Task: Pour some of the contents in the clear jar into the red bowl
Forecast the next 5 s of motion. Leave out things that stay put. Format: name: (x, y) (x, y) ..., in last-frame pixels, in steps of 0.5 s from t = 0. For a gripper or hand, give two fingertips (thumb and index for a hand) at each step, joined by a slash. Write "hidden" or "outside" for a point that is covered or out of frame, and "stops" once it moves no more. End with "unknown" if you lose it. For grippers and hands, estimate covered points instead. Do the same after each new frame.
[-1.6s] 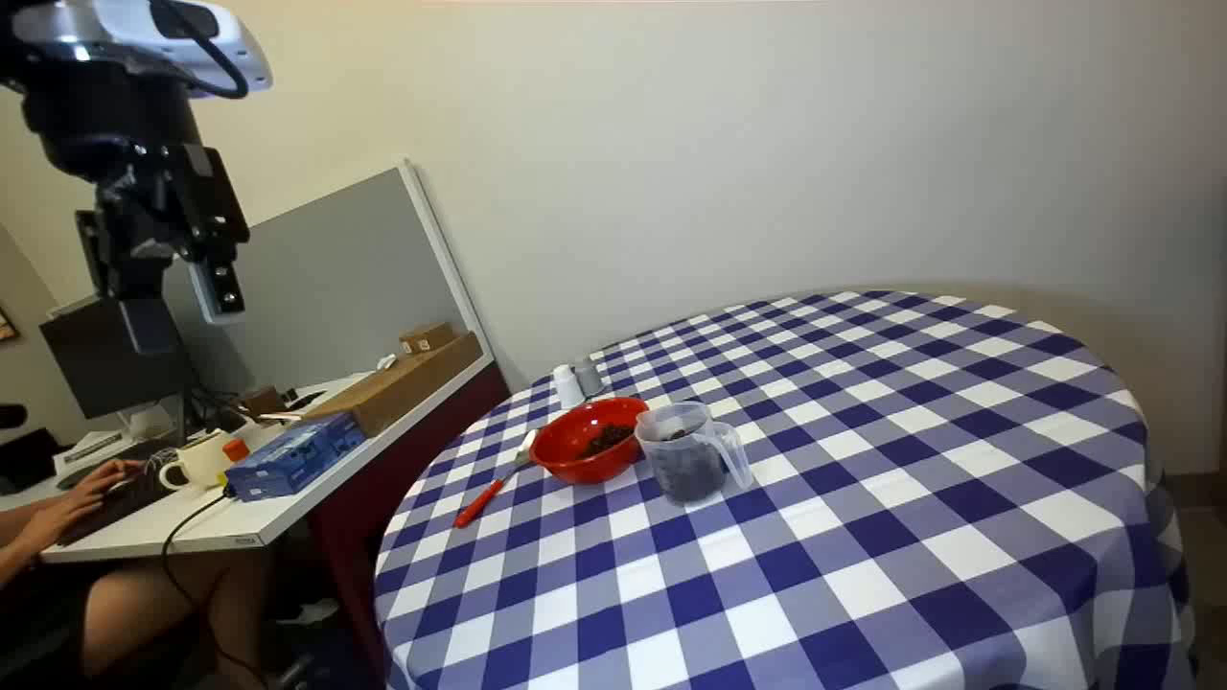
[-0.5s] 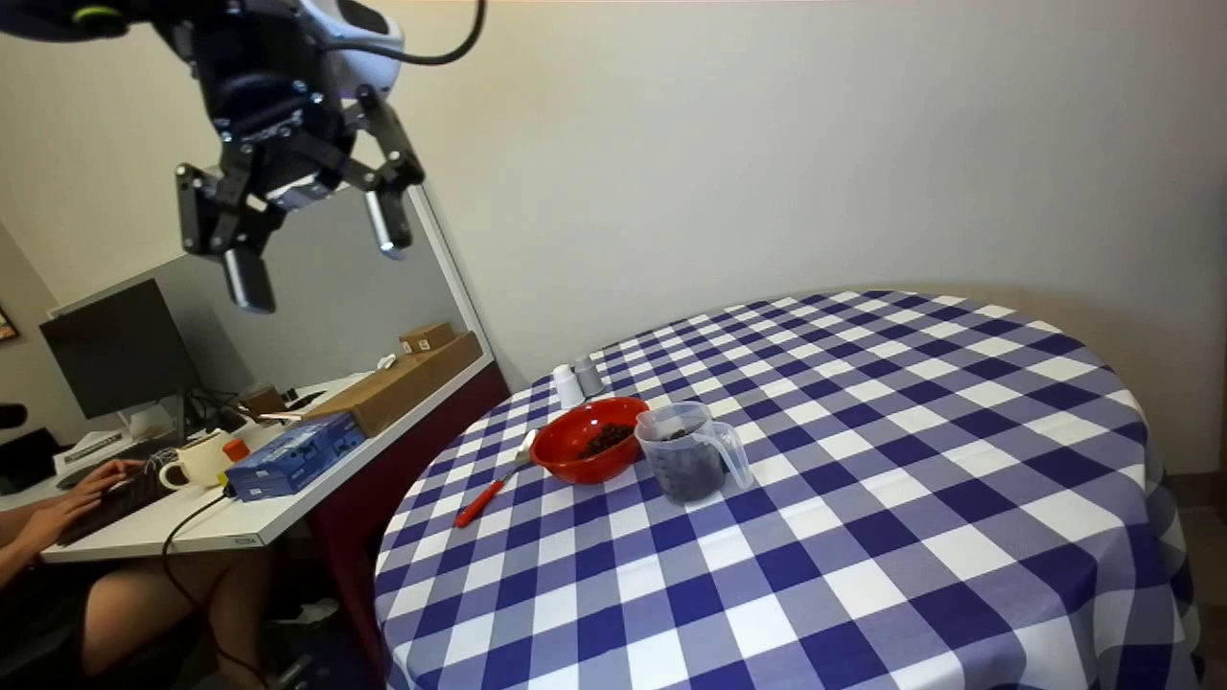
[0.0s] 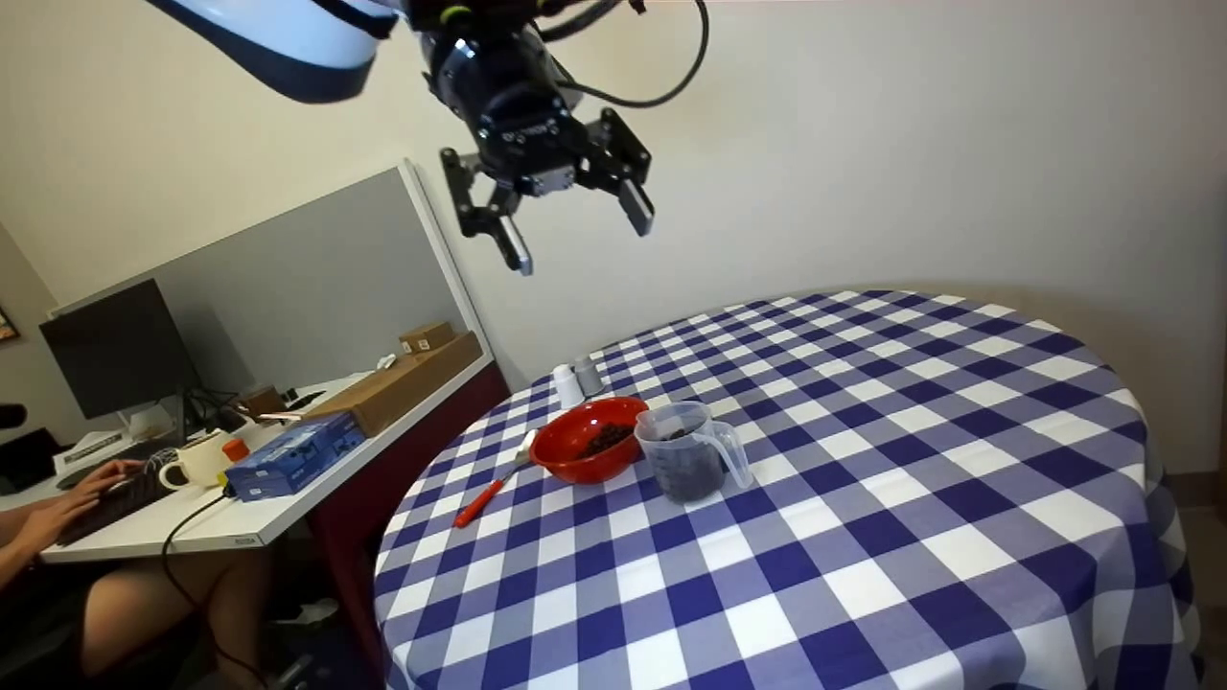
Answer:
clear plastic measuring jar: (686, 454) (686, 454) (686, 454) (686, 454) (686, 454) (685, 454) (680, 454) (674, 453) (664, 424) (648, 372) (598, 349)
human hand on the left: (86, 502)/(104, 496) (86, 502)/(104, 496) (86, 502)/(104, 496) (86, 503)/(102, 497) (84, 504)/(100, 498) (85, 504)/(100, 498) (86, 504)/(101, 498) (99, 494)/(123, 483) (118, 492)/(150, 479) (115, 489)/(142, 478) (113, 493)/(138, 487)
gripper: (652, 231)/(542, 270) (757, 295)/(696, 319) (777, 353)/(739, 381) (754, 403)/(705, 434) (734, 413)/(689, 442) (739, 430)/(697, 459) (737, 456)/(718, 470) (728, 458)/(717, 467) (718, 419)/(707, 428) (692, 340)/(680, 350) (622, 305)/(608, 315)

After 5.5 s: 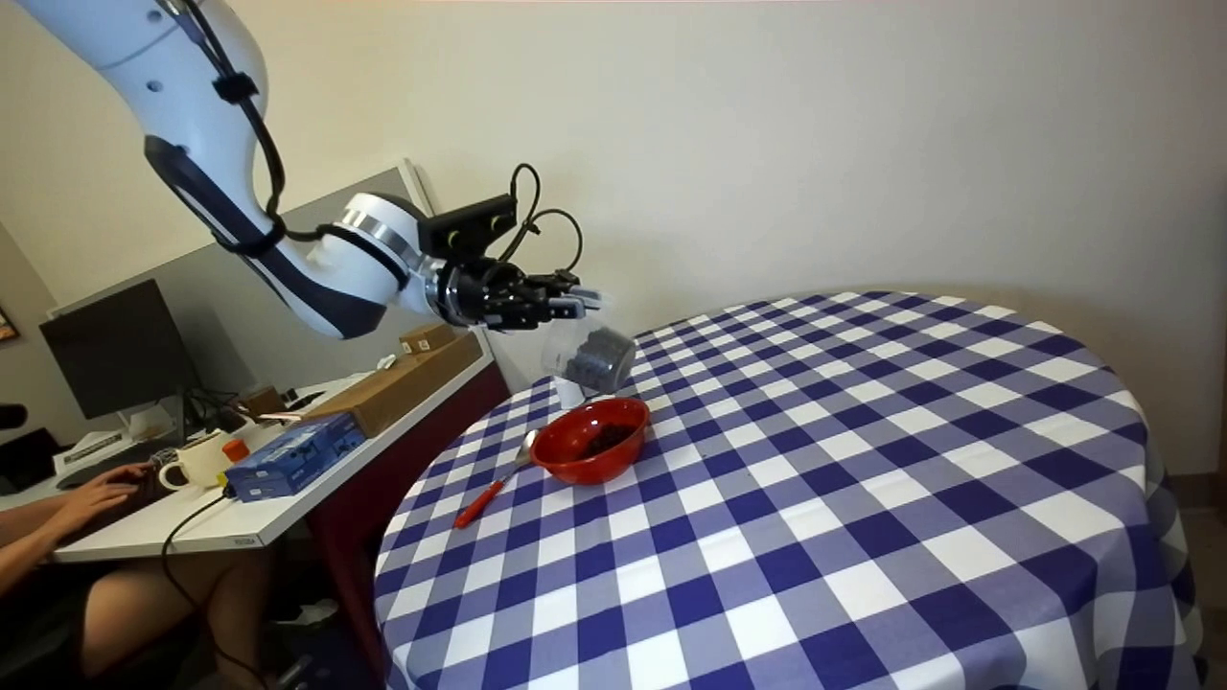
clear plastic measuring jar: (591, 351) (613, 361) (602, 366) (605, 362) (615, 359) (626, 355) (642, 352) (694, 344) (715, 376) (715, 408) (736, 422)
gripper: (600, 300)/(586, 309) (618, 307)/(606, 315) (594, 312)/(584, 319) (599, 308)/(589, 315) (627, 319)/(615, 324) (648, 330)/(636, 334) (674, 313)/(665, 316) (747, 320)/(742, 323) (781, 363)/(777, 366) (776, 391)/(773, 394) (796, 406)/(796, 411)

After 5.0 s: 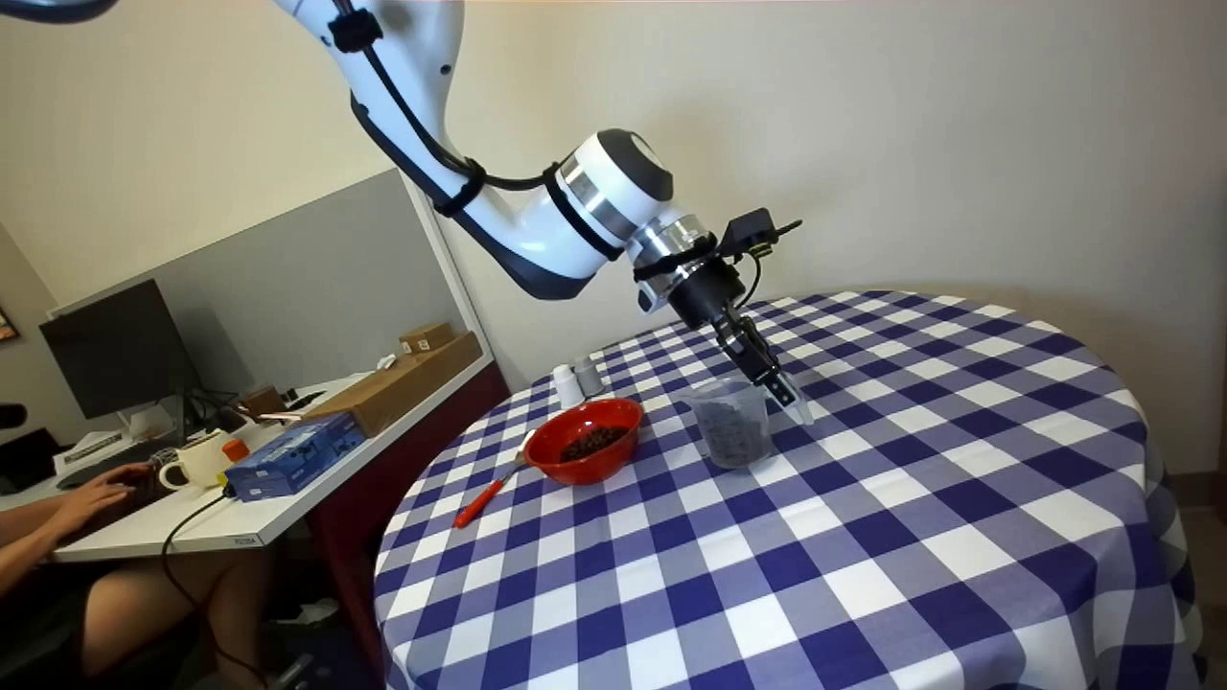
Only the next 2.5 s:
human hand on the left: (113, 493)/(138, 487) (117, 485)/(145, 471) (117, 488)/(147, 476) (113, 492)/(142, 481) (95, 498)/(116, 492) (80, 502)/(98, 496)
human hand on the right: (125, 477)/(151, 470) (126, 475)/(153, 464) (121, 479)/(147, 471) (121, 478)/(147, 470) (109, 477)/(132, 465) (98, 477)/(119, 462)
gripper: (796, 406)/(796, 411) (806, 407)/(806, 422) (777, 371)/(764, 391) (666, 331)/(595, 339) (508, 334)/(408, 335) (489, 305)/(392, 306)

